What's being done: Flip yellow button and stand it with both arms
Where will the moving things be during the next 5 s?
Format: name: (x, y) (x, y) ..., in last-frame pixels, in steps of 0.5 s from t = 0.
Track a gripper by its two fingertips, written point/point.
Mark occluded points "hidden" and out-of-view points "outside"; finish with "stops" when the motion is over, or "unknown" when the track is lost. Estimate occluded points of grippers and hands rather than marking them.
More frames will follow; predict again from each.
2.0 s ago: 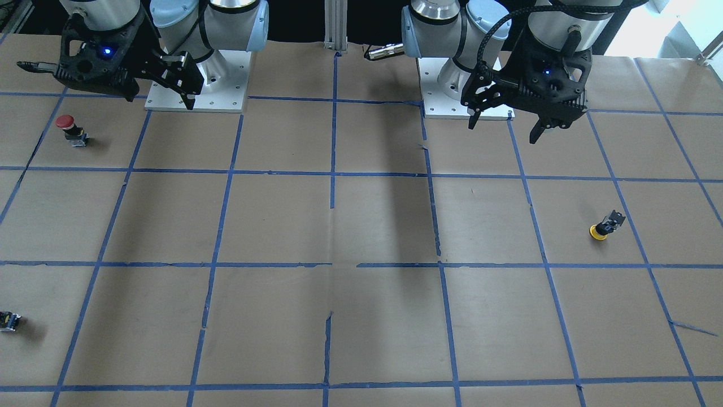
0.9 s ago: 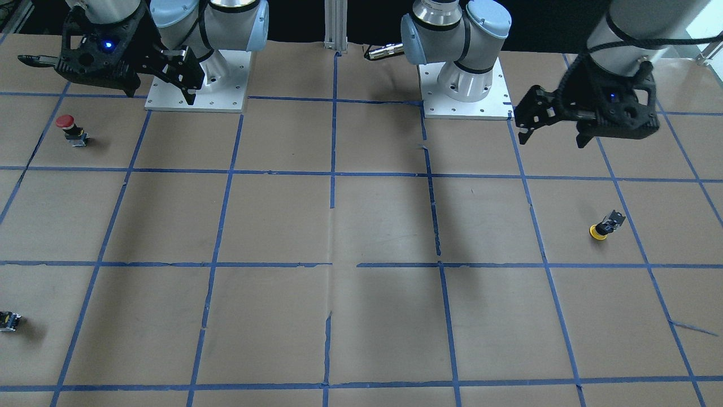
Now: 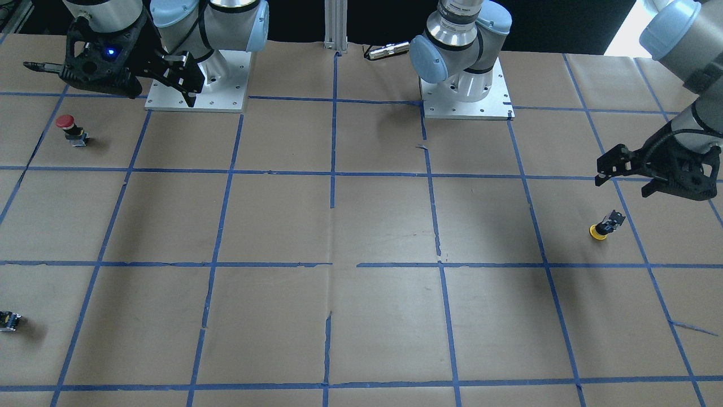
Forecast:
yellow push button: (607, 225) (607, 225) (607, 225) (604, 224) (575, 217) (546, 210) (469, 179) (390, 137) (332, 85) (311, 63) (295, 45)
robot's left gripper: (642, 193)/(598, 183) (648, 226)/(609, 205) (632, 232)/(598, 208) (622, 230)/(597, 211) (615, 222)/(603, 213) (569, 212)/(557, 201) (474, 181)/(465, 168) (391, 137)/(383, 123) (342, 91)/(338, 74) (307, 56)/(305, 36) (302, 52)/(300, 32)
robot's right gripper: (191, 103)/(138, 96) (193, 103)/(140, 96) (194, 104)/(141, 97) (196, 106)/(143, 99) (197, 107)/(145, 100) (197, 107)/(146, 101) (202, 112)/(152, 105) (222, 121)/(179, 110) (225, 131)/(196, 113) (242, 122)/(229, 97) (250, 89)/(243, 66)

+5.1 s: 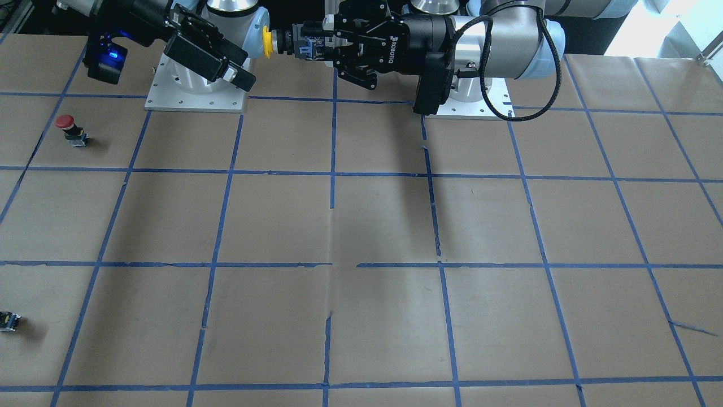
robot's right gripper: (251, 83)/(245, 60) (262, 52)/(259, 30) (267, 46)/(267, 21) (271, 41)/(270, 17) (274, 39)/(273, 14) (274, 45)/(273, 19) (277, 54)/(276, 27) (281, 50)/(281, 35) stops

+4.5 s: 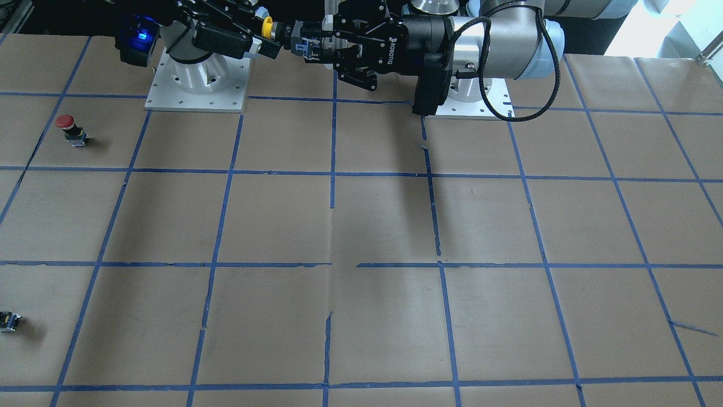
yellow push button: (291, 38) (282, 48) (262, 65) (208, 100) (152, 133) (86, 163) (50, 182) (44, 191) (39, 201) (34, 210) (50, 209)
robot's left gripper: (301, 54)/(299, 32) (306, 63)/(302, 22) (318, 75)/(310, 35) (363, 119)/(348, 89) (441, 176)/(412, 159) (542, 184)/(492, 177) (529, 156)/(472, 154) (534, 143)/(479, 142) (554, 138)/(498, 140) (550, 159)/(494, 160) (544, 158)/(487, 157)
robot's right gripper: (279, 49)/(279, 35) (277, 51)/(277, 37) (244, 79)/(244, 66) (197, 107)/(191, 100) (142, 145)/(127, 143) (81, 176)/(60, 177) (47, 188)/(23, 189) (49, 194)/(25, 195) (38, 216)/(14, 217) (40, 217)/(17, 217) (55, 213)/(34, 213)

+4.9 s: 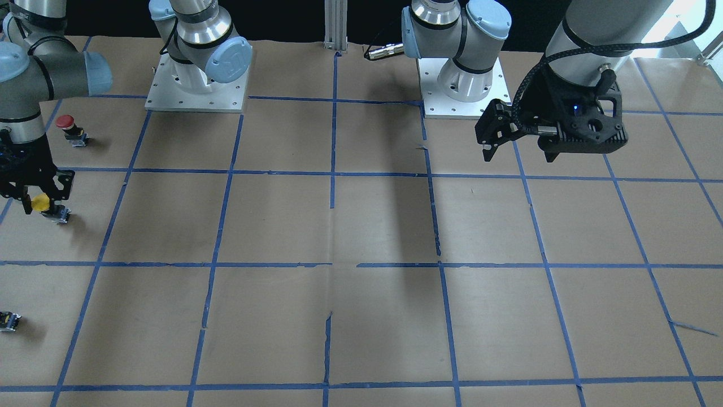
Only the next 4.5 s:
robot's left gripper: (545, 158)/(489, 158) (546, 153)/(487, 151) (537, 142)/(475, 138) (538, 139)/(477, 135) (545, 124)/(488, 123) stops
robot's right gripper: (55, 214)/(33, 213) (50, 210)/(28, 209) (51, 208)/(26, 207) (60, 198)/(12, 196) (63, 175)/(16, 172) (96, 155)/(46, 148) (184, 128)/(131, 126) (212, 98)/(159, 99) stops

